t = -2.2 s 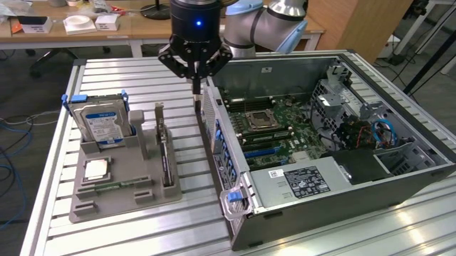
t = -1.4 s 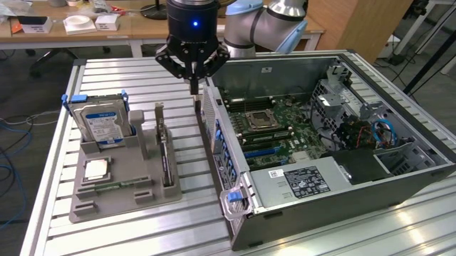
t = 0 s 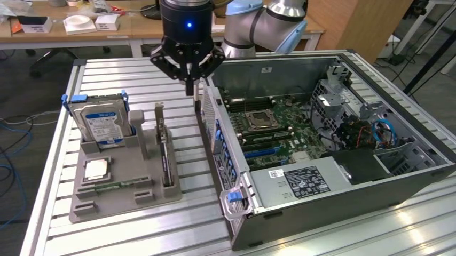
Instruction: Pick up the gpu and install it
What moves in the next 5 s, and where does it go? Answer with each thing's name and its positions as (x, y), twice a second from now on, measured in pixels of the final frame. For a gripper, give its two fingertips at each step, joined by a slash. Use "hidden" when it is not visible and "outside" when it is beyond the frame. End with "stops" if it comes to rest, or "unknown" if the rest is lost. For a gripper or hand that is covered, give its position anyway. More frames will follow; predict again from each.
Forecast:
black two-finger robot gripper: (188, 95)/(192, 95) (186, 96)/(191, 96) (184, 96)/(189, 96) (183, 97)/(187, 97) (181, 98)/(186, 98) (179, 98)/(184, 98) (178, 98)/(182, 98) (176, 98)/(181, 98) (175, 99)/(179, 99) stops

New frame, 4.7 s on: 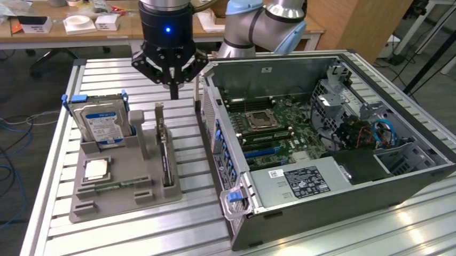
black two-finger robot gripper: (172, 100)/(177, 100) (171, 100)/(175, 100) (169, 100)/(174, 100) (168, 100)/(172, 100) (167, 101)/(171, 101) (165, 101)/(169, 101) (164, 102)/(168, 102) (162, 102)/(166, 102) (161, 102)/(165, 102) stops

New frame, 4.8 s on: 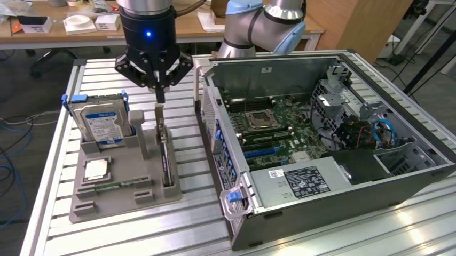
black two-finger robot gripper: (159, 103)/(163, 103) (158, 103)/(162, 103) (157, 103)/(162, 103) (157, 103)/(162, 103) (155, 103)/(164, 103) (150, 103)/(168, 102) (145, 103)/(174, 101) stops

